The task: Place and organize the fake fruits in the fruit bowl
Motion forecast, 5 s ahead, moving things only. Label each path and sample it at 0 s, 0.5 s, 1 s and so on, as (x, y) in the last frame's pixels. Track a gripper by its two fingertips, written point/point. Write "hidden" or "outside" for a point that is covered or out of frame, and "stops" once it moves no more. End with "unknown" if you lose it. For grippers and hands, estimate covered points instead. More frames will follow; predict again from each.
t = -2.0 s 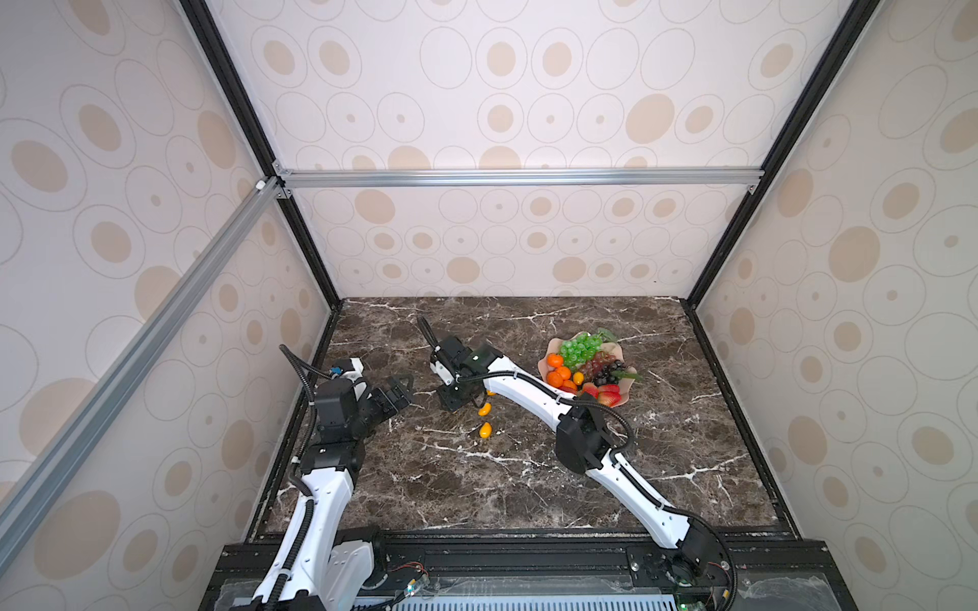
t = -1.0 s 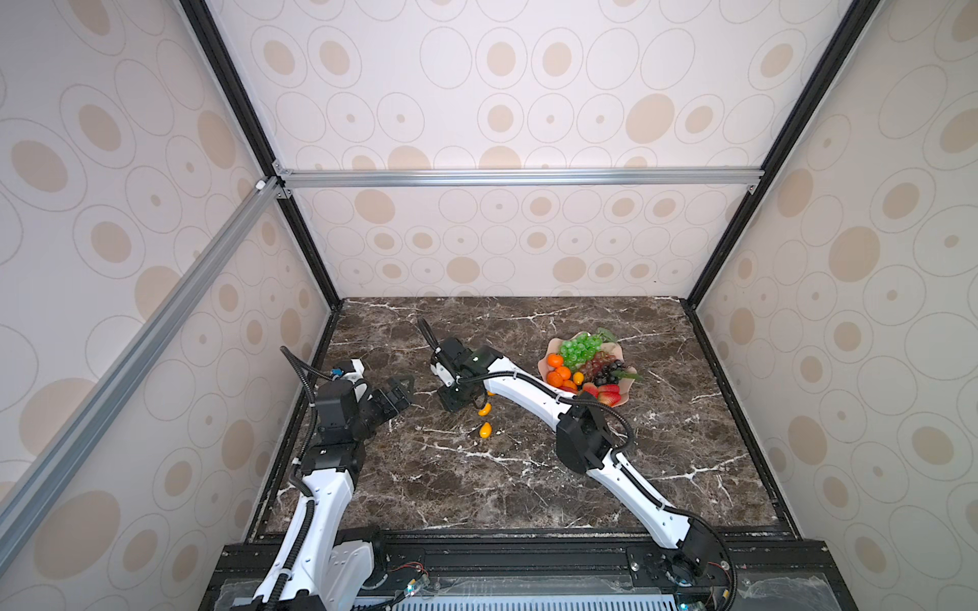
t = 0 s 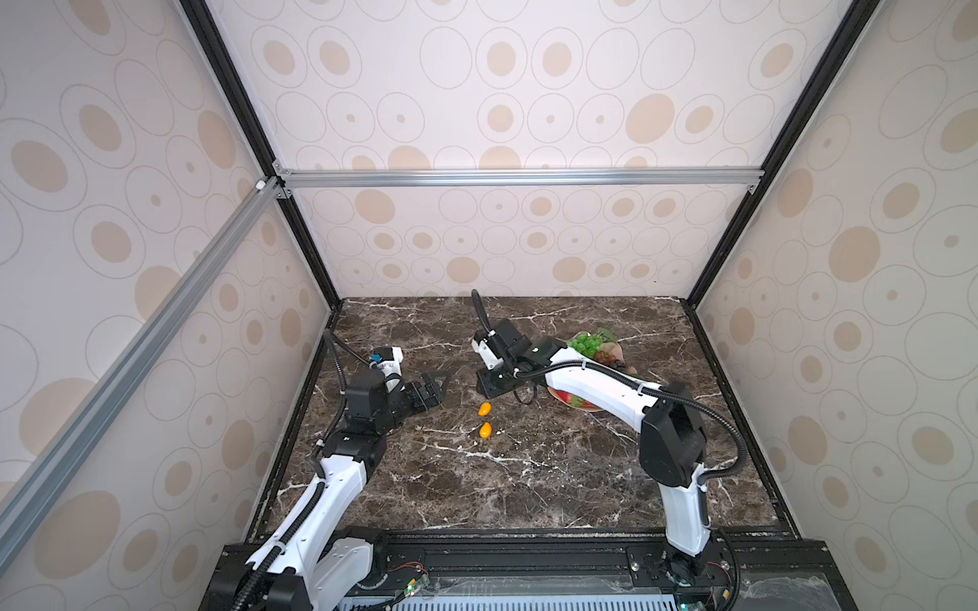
robot's left gripper: (422, 385)/(450, 375) (473, 381)/(502, 378) (516, 367)/(545, 367) (515, 366)/(545, 367) (516, 366)/(546, 367) (516, 367)/(546, 367) (499, 361)/(530, 361) (453, 373)/(484, 368) (434, 378)/(464, 369) stops
robot's right gripper: (476, 389)/(484, 386) (532, 379)/(541, 378) (564, 366)/(572, 366) (568, 371)/(576, 370) (566, 370)/(576, 370) (564, 370)/(579, 369) (555, 366)/(571, 364) (506, 382)/(520, 378) (482, 383)/(499, 381) stops

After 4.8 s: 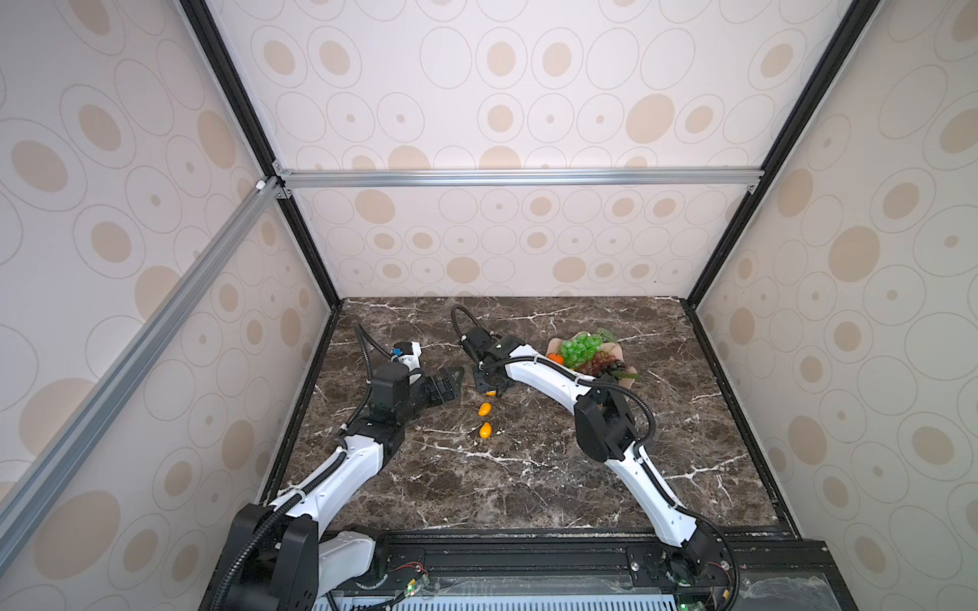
small yellow-orange kumquat: (492, 390) hidden hidden hidden (515, 389) (529, 382) hidden hidden (581, 373) stops
robot's left gripper: (432, 379)/(462, 370) (433, 378)/(462, 369) (434, 377)/(463, 369) (436, 377)/(465, 369) (458, 378)/(486, 375) (483, 378)/(511, 378) (515, 374)/(543, 376) (536, 376)/(566, 381) stops
robot's right gripper: (482, 384)/(498, 381) (484, 389)/(500, 386) (486, 389)/(497, 387) (491, 392)/(500, 390) (502, 380)/(512, 379) (528, 370)/(538, 370) (560, 363)/(570, 365) (577, 358)/(587, 361) stops

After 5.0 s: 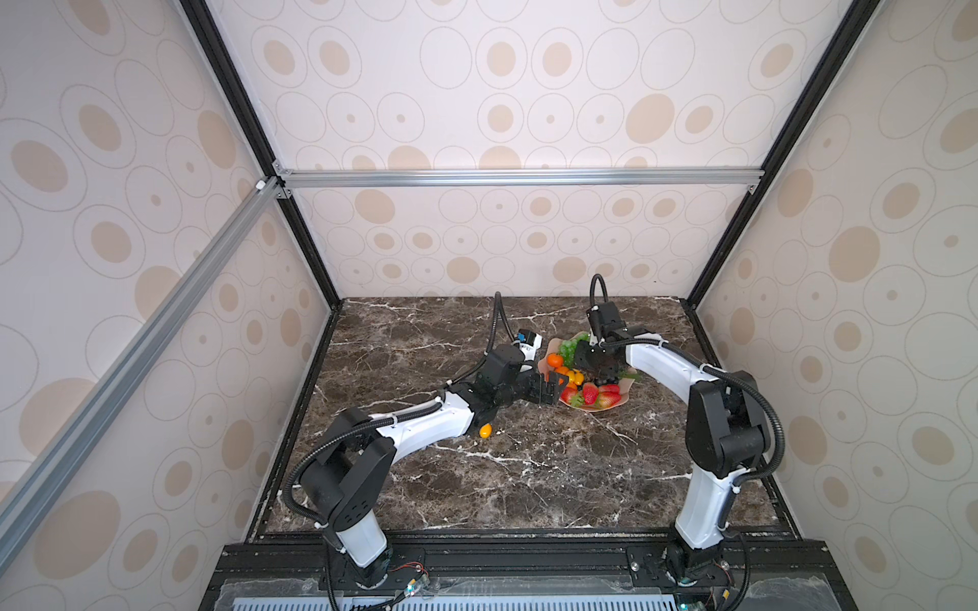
robot's left gripper: (534, 371)/(567, 379) (499, 366)/(532, 372) (458, 366)/(492, 366) (428, 376)/(461, 372) (411, 386)/(442, 377) (413, 388)/(443, 379) (415, 387)/(444, 378) (415, 386)/(444, 377) (422, 385)/(450, 376) (447, 388)/(475, 382) (489, 372)/(517, 370)
robot's right gripper: (573, 361)/(588, 366) (556, 357)/(572, 358) (500, 385)/(517, 383) (480, 388)/(496, 387) (468, 398)/(483, 396) (476, 406)/(491, 403) (477, 408)/(490, 405) (480, 410)/(490, 407) (485, 407)/(494, 405) (501, 389)/(510, 387) (539, 379)/(549, 379)

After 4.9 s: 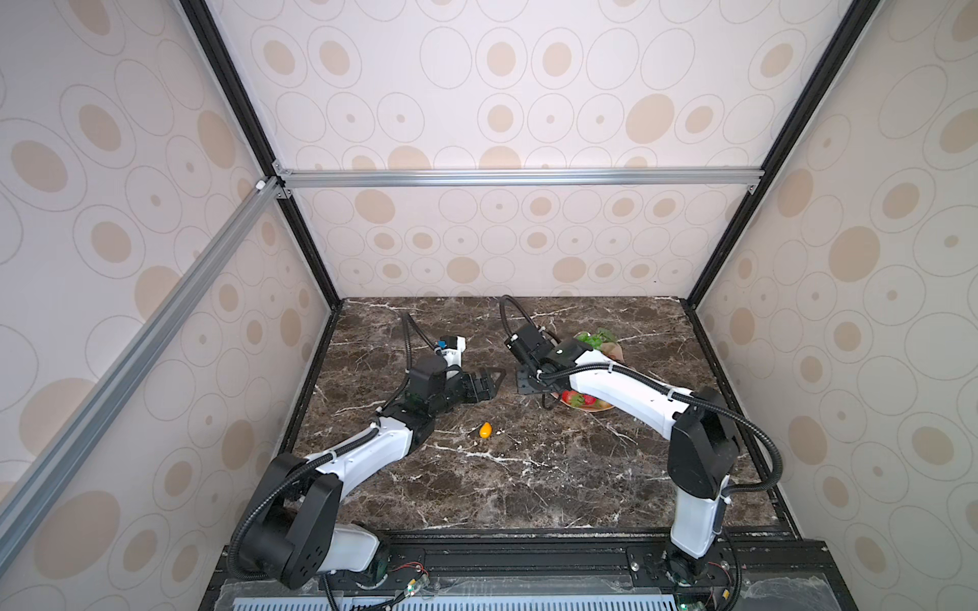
robot's left gripper: (477, 375)/(505, 372) (512, 361)/(541, 361) (534, 360)/(563, 361) (548, 360)/(577, 362) (548, 362)/(577, 364) (547, 362)/(577, 364) (547, 363)/(577, 365) (537, 362)/(568, 366) (508, 368)/(540, 372) (457, 375)/(490, 374) (427, 392)/(459, 385)
robot's right gripper: (526, 382)/(536, 381) (570, 369)/(579, 370) (584, 361)/(593, 364) (584, 365)/(592, 368) (583, 366)/(592, 369) (581, 367)/(591, 370) (580, 365)/(593, 369) (588, 360)/(604, 364) (566, 361)/(583, 364) (515, 385)/(531, 382) (485, 411)/(501, 406)

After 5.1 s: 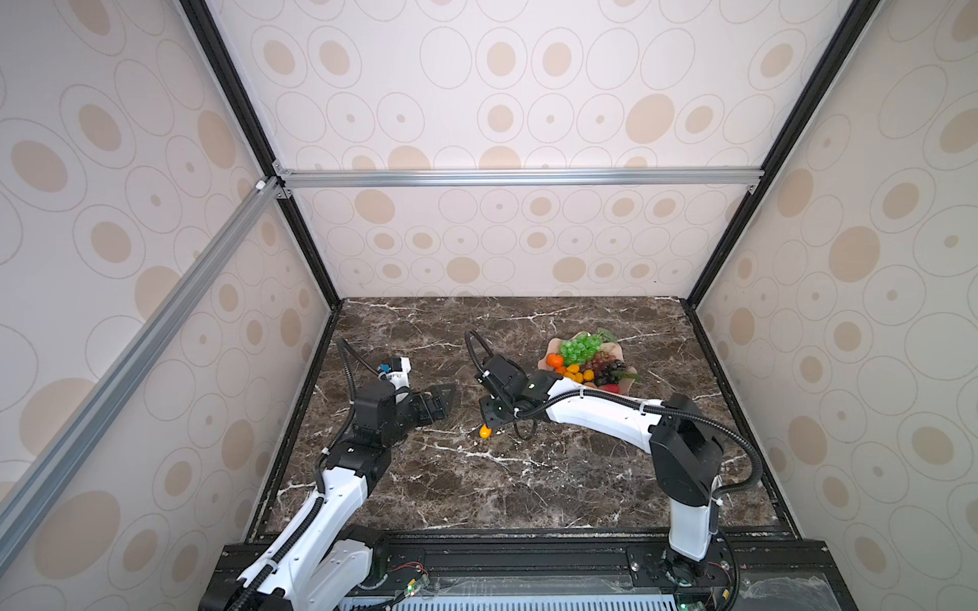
robot's left gripper: (422, 394)/(453, 387) (409, 398)/(437, 386) (408, 398)/(434, 386) (407, 399)/(434, 387) (407, 399)/(434, 387) (407, 399)/(434, 387) (416, 398)/(442, 388) (448, 388)/(475, 384) (493, 363)/(521, 363) (527, 362)/(556, 364) (540, 367)/(570, 370)
robot's right gripper: (481, 414)/(497, 410) (472, 420)/(488, 415) (473, 427)/(489, 420) (476, 430)/(492, 424) (480, 434)/(492, 429) (480, 435)/(490, 431) (480, 426)/(490, 423) (501, 407)/(510, 405) (545, 384)/(554, 384) (579, 368)/(588, 370) (580, 373)/(588, 375)

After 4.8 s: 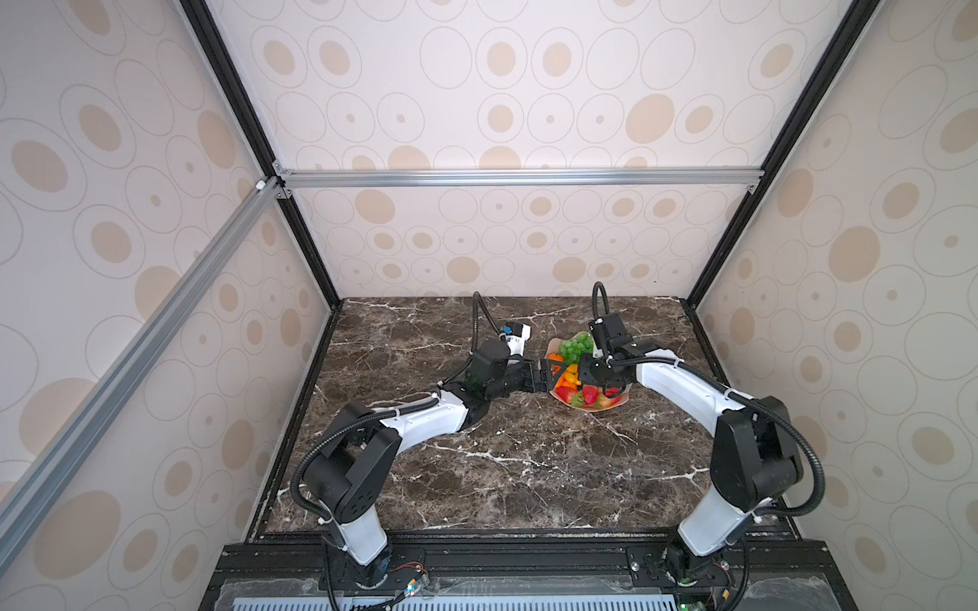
small yellow-orange kumquat: (570, 376) (570, 376) (570, 376) (570, 376) (570, 376) (570, 376) (570, 376) (570, 376) (569, 376) (564, 376) (545, 381)
small yellow-orange kumquat: (573, 368) hidden hidden (573, 368) (573, 368) (573, 368) (573, 368) (573, 368) (572, 368) (567, 369) (548, 372)
small yellow-orange kumquat: hidden (588, 374) (588, 374) (588, 374) (588, 374) (588, 374) (588, 374) (588, 374) (587, 374) (582, 375) (562, 379)
small yellow-orange kumquat: hidden hidden hidden hidden (581, 371) (581, 371) (581, 371) (580, 371) (580, 371) (575, 372) (555, 375)
beige scalloped fruit bowl: (587, 374) (587, 374) (587, 374) (587, 374) (587, 374) (587, 374) (587, 374) (587, 374) (587, 374) (583, 375) (563, 379)
robot's left gripper: (537, 364)/(566, 367) (540, 369)/(569, 371) (539, 368)/(569, 371) (535, 369)/(566, 371) (526, 364)/(558, 365) (527, 360)/(551, 360) (526, 360)/(550, 359) (536, 358)/(560, 360) (534, 356)/(565, 361) (516, 366)/(548, 371) (488, 372)/(520, 372)
robot's right gripper: (581, 374)/(589, 376) (578, 365)/(586, 367) (578, 369)/(587, 370) (576, 371)/(588, 373) (588, 362)/(603, 364) (641, 375)/(652, 381) (654, 369)/(665, 375) (640, 364)/(653, 369) (632, 364)/(645, 368) (622, 359)/(634, 364) (597, 357)/(608, 360)

